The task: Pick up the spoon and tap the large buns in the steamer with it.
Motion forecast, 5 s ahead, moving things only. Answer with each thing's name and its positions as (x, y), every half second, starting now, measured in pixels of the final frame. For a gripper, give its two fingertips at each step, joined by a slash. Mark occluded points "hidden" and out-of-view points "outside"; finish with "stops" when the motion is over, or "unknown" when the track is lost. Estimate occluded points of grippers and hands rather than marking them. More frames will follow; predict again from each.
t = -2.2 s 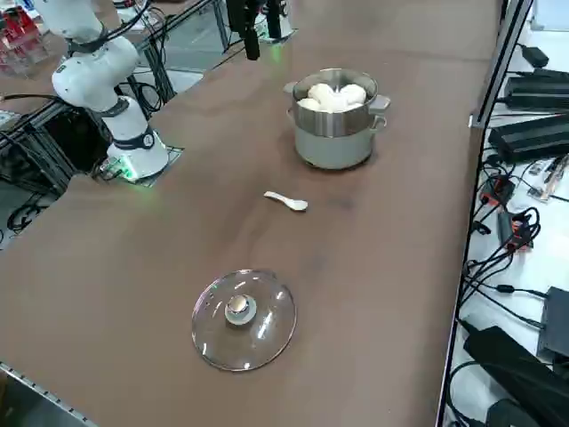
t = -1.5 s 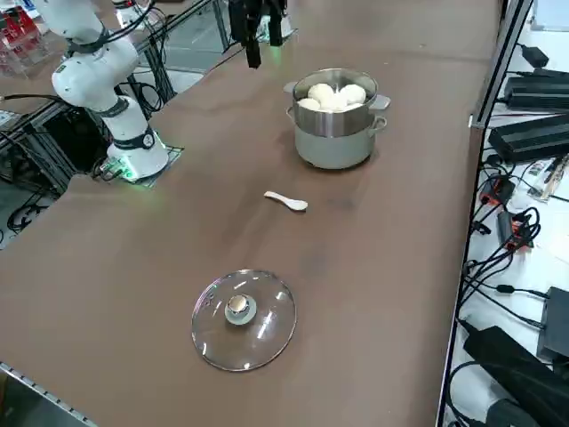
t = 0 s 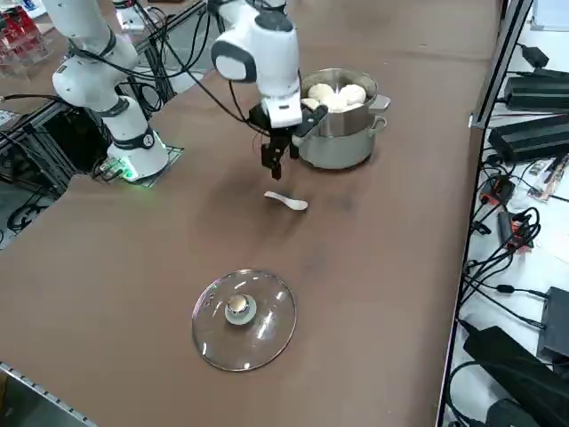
gripper: (276, 177)/(295, 158) (273, 191)/(292, 174) (272, 200)/(291, 183) (271, 205)/(289, 190) (271, 207)/(286, 194) (271, 207)/(284, 196) (272, 206)/(284, 197) (274, 205)/(283, 197) stops

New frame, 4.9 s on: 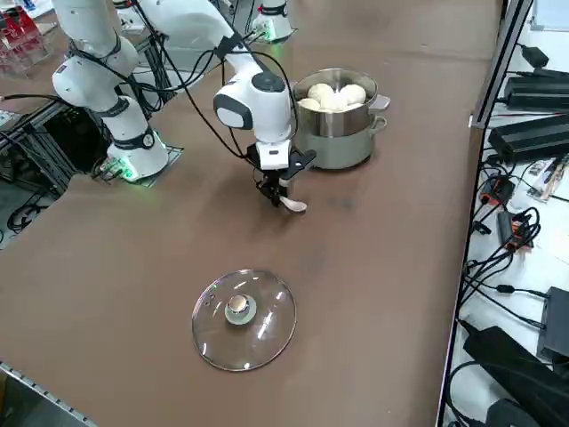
white spoon: (287, 202) (286, 201) (290, 173) (296, 135) (304, 107) (312, 90) (320, 79) (325, 91) stops
gripper: (277, 203)/(282, 199) (277, 203)/(281, 199) (279, 194)/(282, 191) (280, 150)/(284, 147) (293, 100)/(296, 97) (304, 78)/(306, 75) (308, 84)/(310, 81) (313, 92)/(316, 89) (314, 96)/(317, 93) (317, 91)/(320, 88) (318, 86)/(321, 83)

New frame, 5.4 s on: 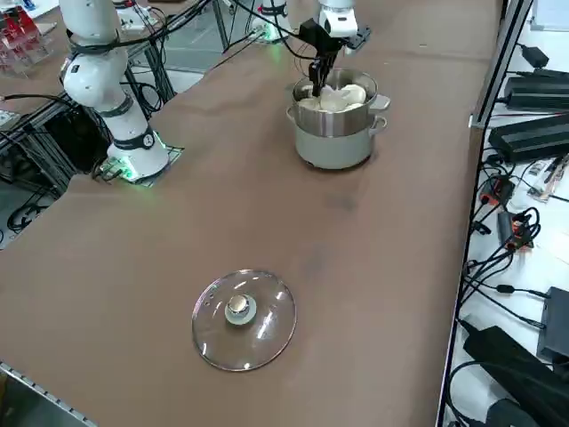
white spoon: (327, 93) (328, 89) (329, 85) (326, 93) (322, 90) (317, 87) (312, 84) (306, 119) (301, 155) (295, 190) (293, 197)
gripper: (317, 94)/(319, 92) (317, 96)/(319, 94) (318, 87)/(321, 85) (317, 94)/(319, 92) (317, 95)/(319, 93) (317, 86)/(320, 83) (301, 85)/(304, 82) (288, 122)/(291, 119) (287, 168)/(291, 164) (283, 191)/(286, 187) (281, 203)/(284, 200)

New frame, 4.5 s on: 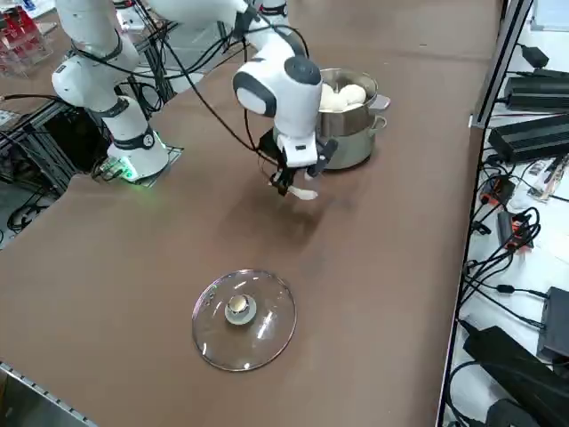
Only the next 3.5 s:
white spoon: (295, 190) (293, 197) (290, 204) (290, 207) stops
gripper: (283, 191)/(286, 187) (281, 203)/(284, 200) (280, 206)/(282, 202) (278, 209)/(281, 205) (277, 213)/(286, 198) (292, 183)/(306, 159) (294, 127)/(311, 102) (275, 87)/(295, 65)

